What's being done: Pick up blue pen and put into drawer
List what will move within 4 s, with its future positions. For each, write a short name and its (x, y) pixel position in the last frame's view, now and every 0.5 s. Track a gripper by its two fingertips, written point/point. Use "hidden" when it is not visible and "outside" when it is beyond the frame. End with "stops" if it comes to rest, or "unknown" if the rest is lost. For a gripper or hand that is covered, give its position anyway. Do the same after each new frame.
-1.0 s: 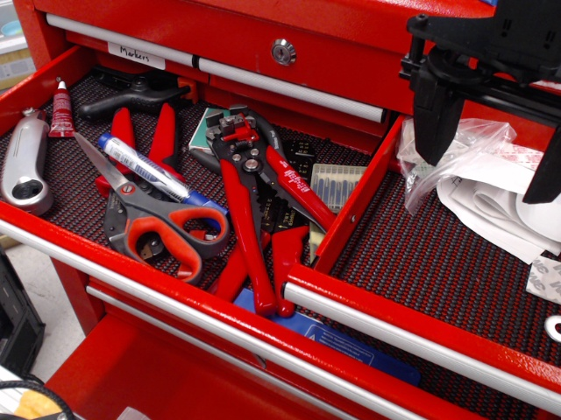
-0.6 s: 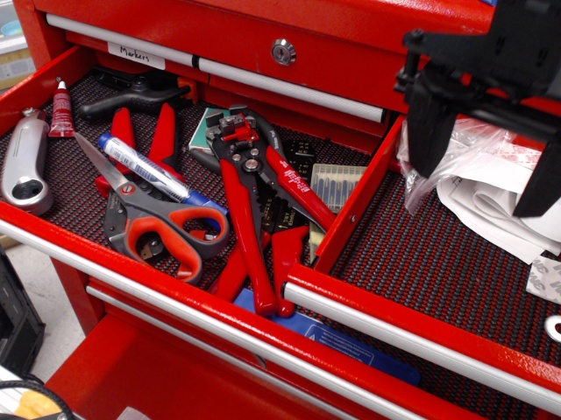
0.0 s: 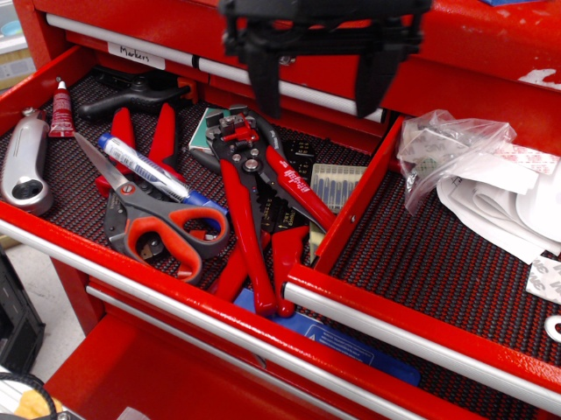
blue marker pen: (163, 181) (163, 181) (163, 181) (163, 181) (171, 176) (186, 167) (191, 158) (211, 127) (347, 108)
red and grey scissors: (155, 217) (155, 217) (155, 217) (155, 217) (160, 213) (171, 203) (167, 202) (151, 220) (147, 224)
wide red drawer with tools: (230, 219) (230, 219) (230, 219) (230, 219) (233, 213) (242, 200) (243, 198) (241, 201) (240, 202)
black robot gripper: (273, 117)/(364, 117) (229, 137)/(312, 130) (185, 157)/(260, 142) (142, 176)/(208, 155) (135, 186)/(192, 164) (156, 178)/(195, 160) (170, 161)/(201, 152) (185, 119)/(218, 113) (308, 100)/(338, 100)

